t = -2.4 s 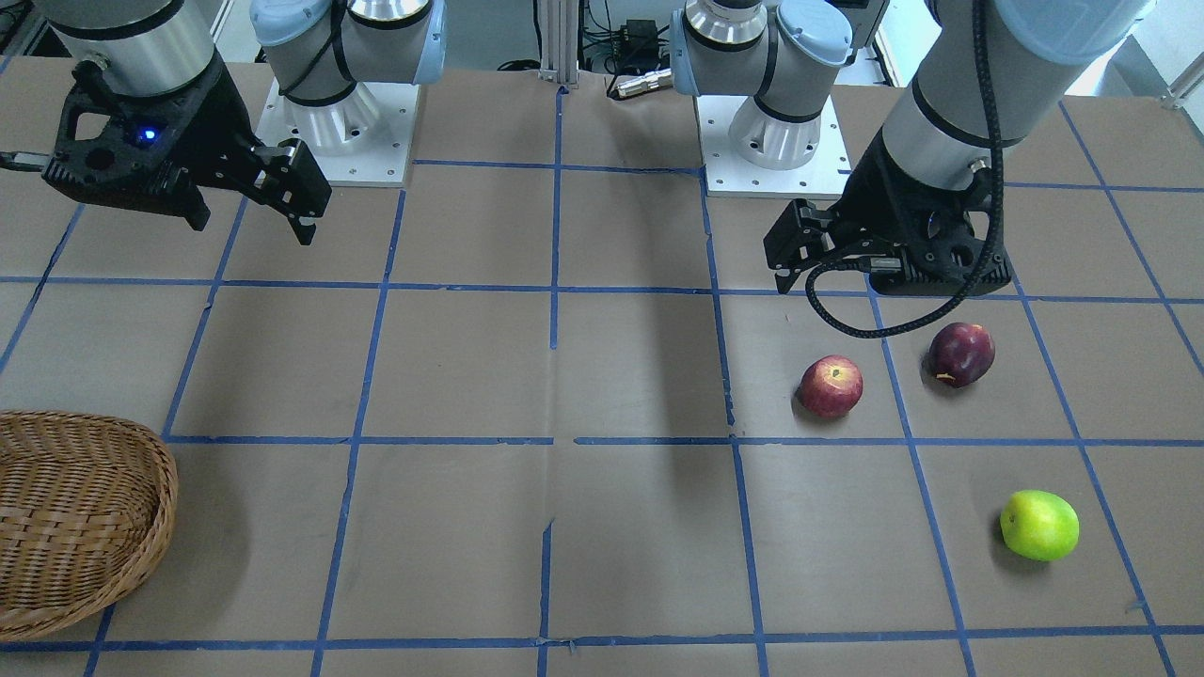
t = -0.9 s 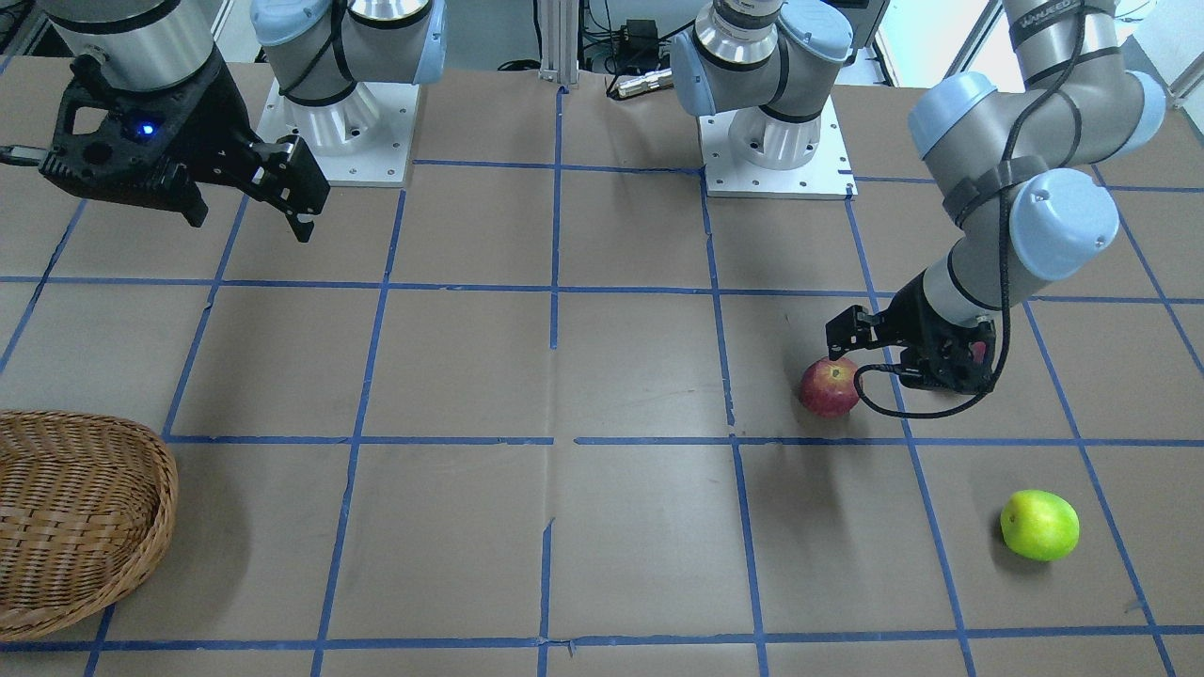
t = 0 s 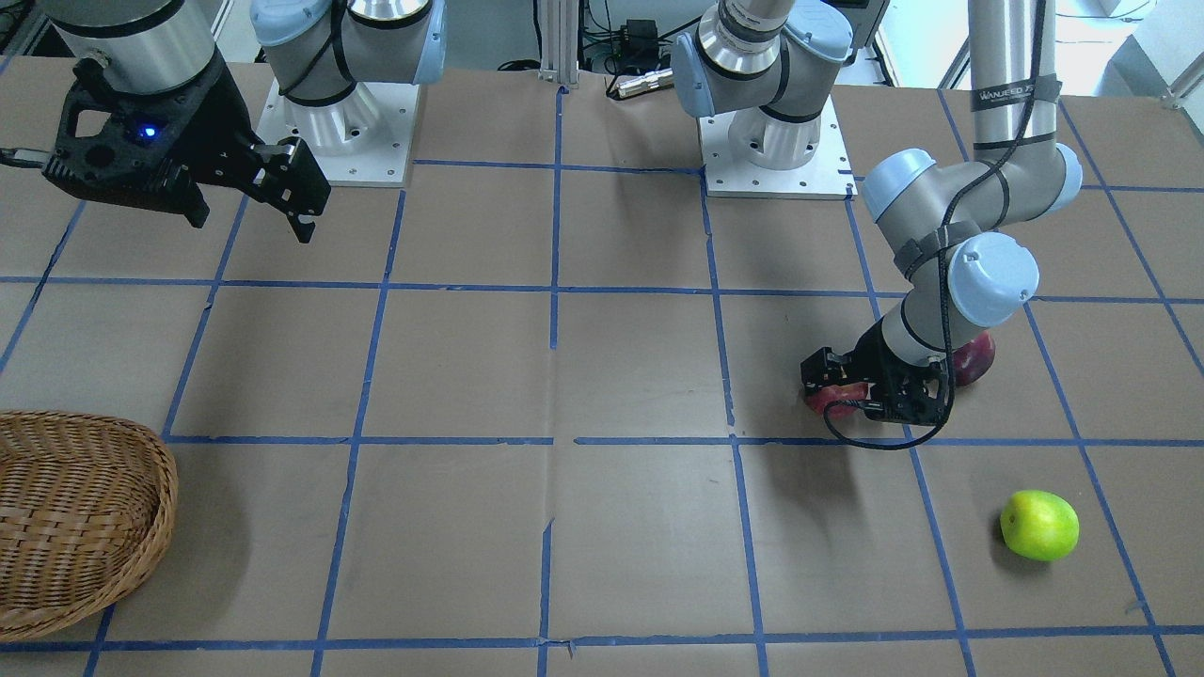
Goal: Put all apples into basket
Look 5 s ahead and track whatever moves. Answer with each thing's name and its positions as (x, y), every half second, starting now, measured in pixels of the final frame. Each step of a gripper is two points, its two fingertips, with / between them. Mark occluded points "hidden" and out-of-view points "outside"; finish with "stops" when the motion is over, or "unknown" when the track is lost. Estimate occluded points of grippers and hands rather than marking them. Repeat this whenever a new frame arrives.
red apple: (830, 387) (816, 393) (745, 394) (569, 386) (560, 388) (552, 389) (544, 391) stops
dark purple-red apple: (959, 354) (959, 354) (959, 354) (959, 354) hidden hidden hidden (959, 354) (959, 354) (953, 355) (918, 361)
robot's left gripper: (869, 396)/(809, 390) (856, 394)/(804, 390) (729, 398)/(672, 394) (591, 386)/(535, 381) (577, 392)/(513, 388) (698, 394)/(626, 391) (933, 376)/(860, 361) (1017, 372)/(956, 347) (982, 367)/(931, 339) (968, 368)/(924, 345) (982, 373)/(935, 348)
robot's right gripper: (306, 235)/(208, 220) (307, 235)/(211, 221) (307, 238)/(211, 223) (303, 242)/(207, 227) (304, 249)/(208, 234) (320, 280)/(229, 267) (333, 295)/(246, 279) (436, 328)/(362, 310) (542, 382)/(478, 355) (564, 402)/(503, 375) (564, 411)/(507, 384)

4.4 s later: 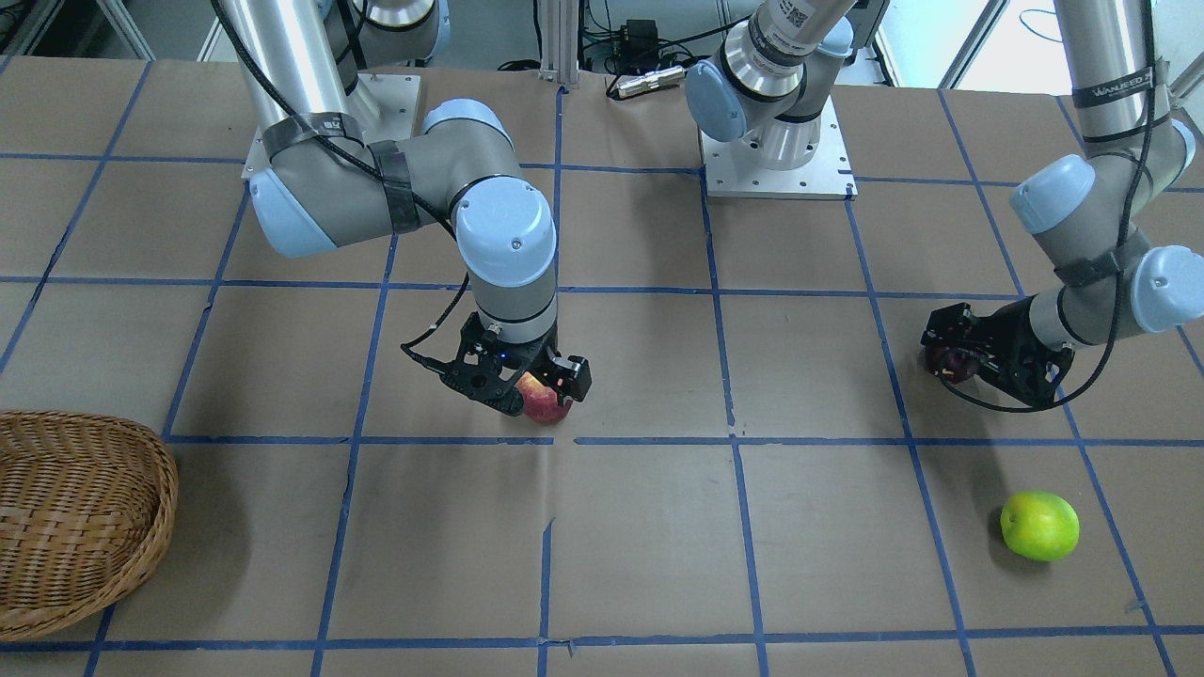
red apple: (544, 391) (541, 393) (538, 394) (440, 401) (223, 415) (39, 436) (12, 488) (14, 503) (25, 507) stops
dark purple-red apple: (959, 354) (925, 360) (890, 367) (816, 379) (693, 399) (587, 417) (566, 425) stops
robot's left gripper: (969, 368)/(923, 343) (981, 371)/(935, 347) (944, 378)/(890, 352) (830, 381)/(774, 359) (694, 408)/(634, 393) (599, 426)/(541, 417) (579, 429)/(521, 421) (604, 433)/(535, 426) (723, 433)/(651, 427) (922, 458)/(846, 447) (1032, 494)/(956, 472)
robot's right gripper: (562, 400)/(501, 372) (564, 410)/(506, 383) (568, 412)/(519, 389) (469, 429)/(414, 402) (194, 449)/(126, 424) (43, 474)/outside (23, 516)/outside (49, 519)/outside (46, 510)/outside (212, 458)/(119, 450) (491, 431)/(412, 417)

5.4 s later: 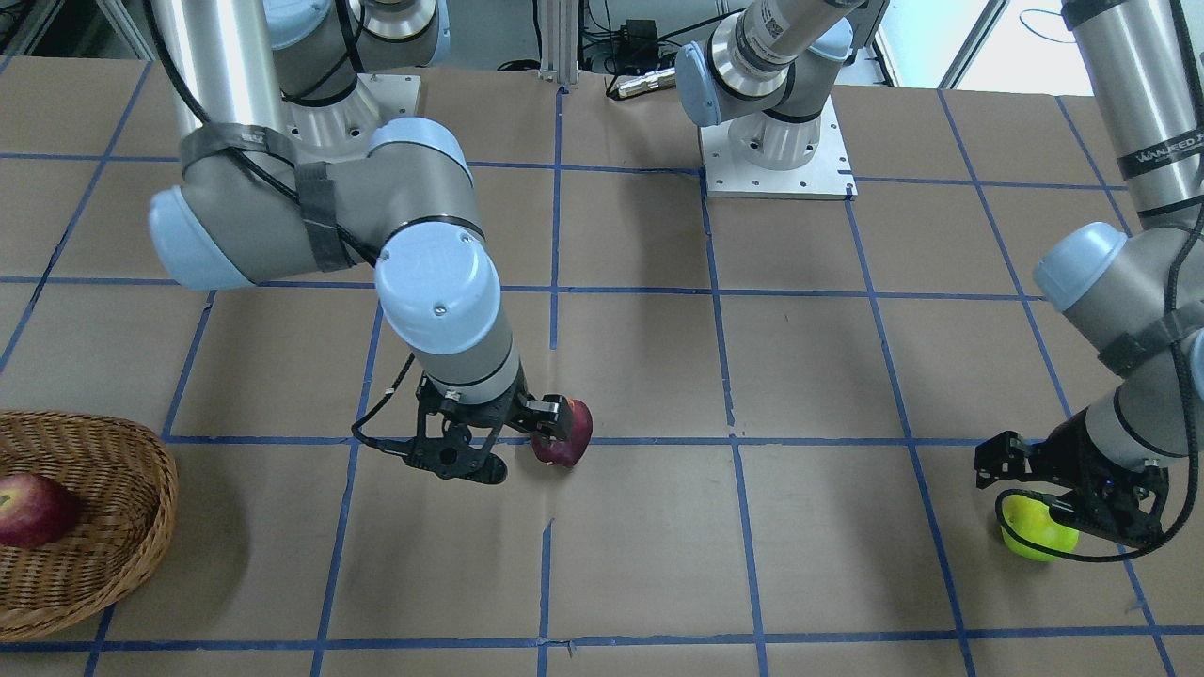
dark purple-red apple: (561, 427) (561, 427) (561, 427) (482, 441) (373, 460) (314, 470) hidden hidden hidden hidden hidden
green apple: (1038, 525) (1042, 527) (1045, 530) (1032, 522) (1013, 510) (915, 487) (725, 454) (572, 440) (555, 447) (546, 451) (546, 451)
robot's left gripper: (1075, 517)/(998, 491) (1093, 544)/(1017, 512) (1086, 543)/(1013, 514) (1076, 542)/(1009, 514) (1064, 529)/(1005, 503) (963, 494)/(902, 472) (741, 452)/(680, 442) (594, 438)/(534, 431) (571, 441)/(515, 436) (604, 442)/(530, 438) (721, 377)/(633, 370)
robot's right gripper: (569, 438)/(497, 422) (586, 423)/(519, 408) (593, 427)/(528, 412) (589, 426)/(532, 413) (529, 441)/(469, 423) (190, 461)/(121, 440) outside outside outside outside (230, 435)/(147, 412)

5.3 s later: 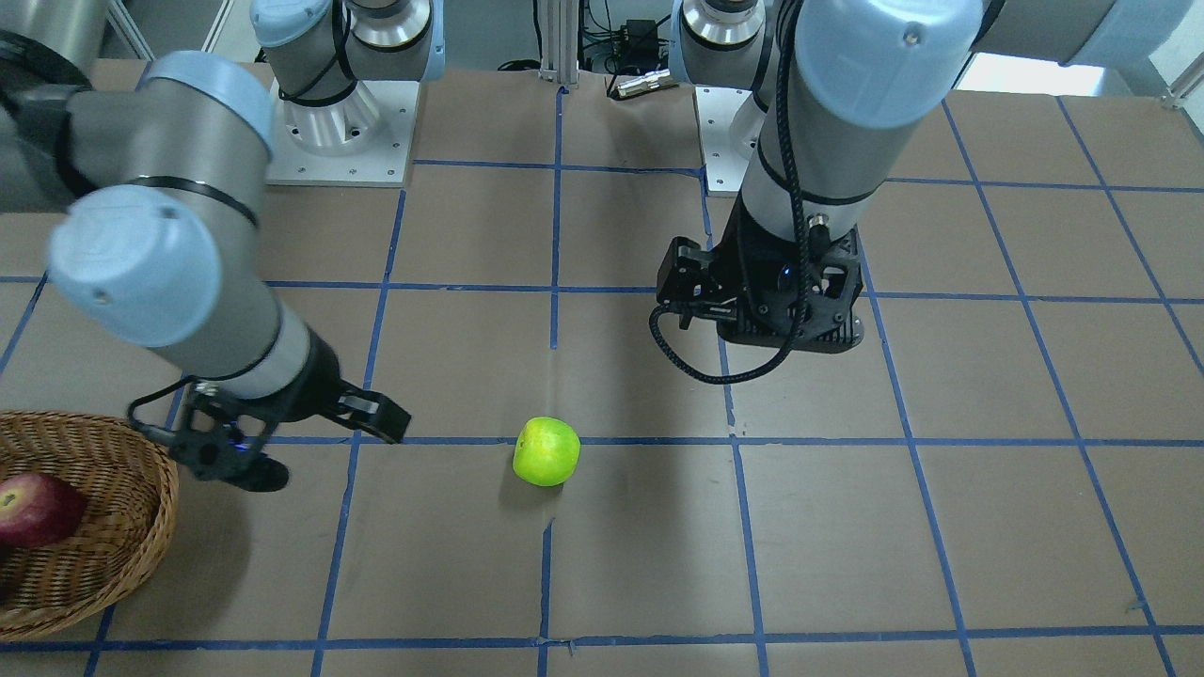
green apple: (546, 451) (546, 451) (547, 452) (550, 453) (551, 454) (443, 469) (140, 485) (80, 500) (98, 515) (113, 527) (113, 527)
robot's left gripper: (781, 332)/(686, 322) (836, 288)/(742, 282) (854, 265)/(760, 261) (857, 260)/(763, 256) (849, 270)/(759, 266) (850, 281)/(761, 277) (846, 305)/(758, 301) (864, 302)/(774, 301) (870, 300)/(779, 300) (862, 300)/(771, 299) (859, 299)/(768, 297)
robot's right gripper: (377, 433)/(300, 404) (544, 437)/(476, 407) (577, 440)/(512, 413) (583, 462)/(520, 436) (580, 464)/(531, 443) (495, 477)/(439, 455) (169, 484)/(98, 472) (85, 531)/(13, 522) (105, 516)/(36, 506) (99, 469)/(8, 455) (225, 355)/(136, 327)

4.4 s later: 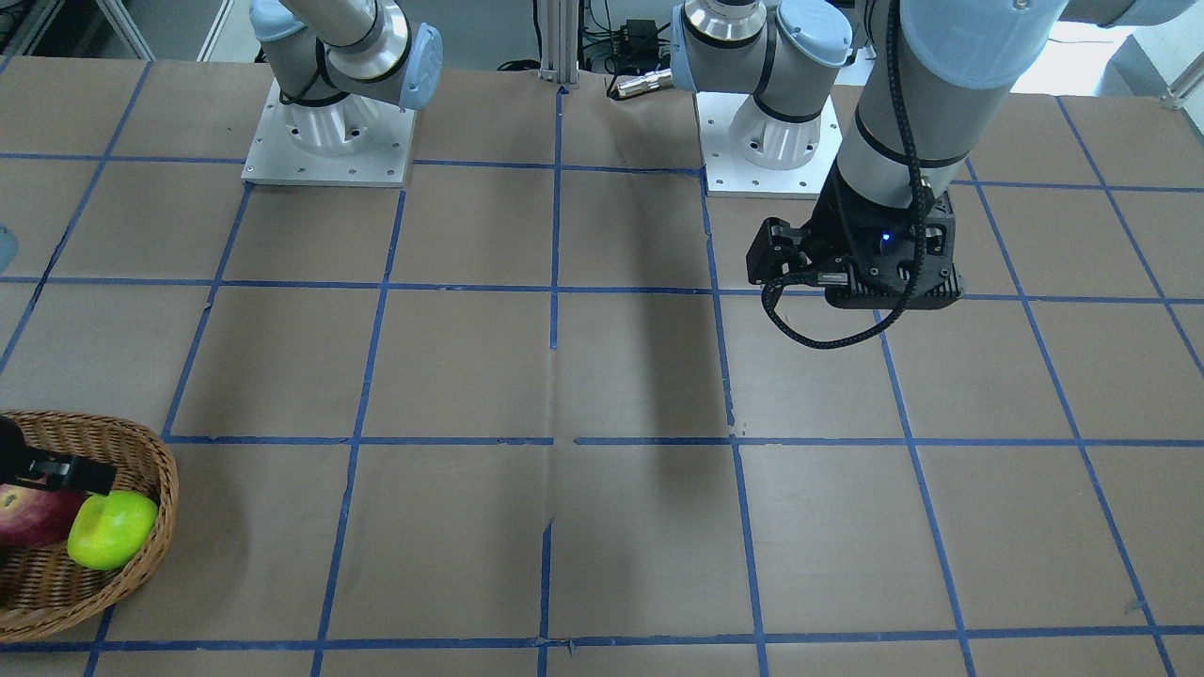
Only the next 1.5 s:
robot's right gripper: (103, 485)/(15, 472) (182, 372)/(92, 344) (338, 282)/(247, 260) (321, 230)/(230, 218)

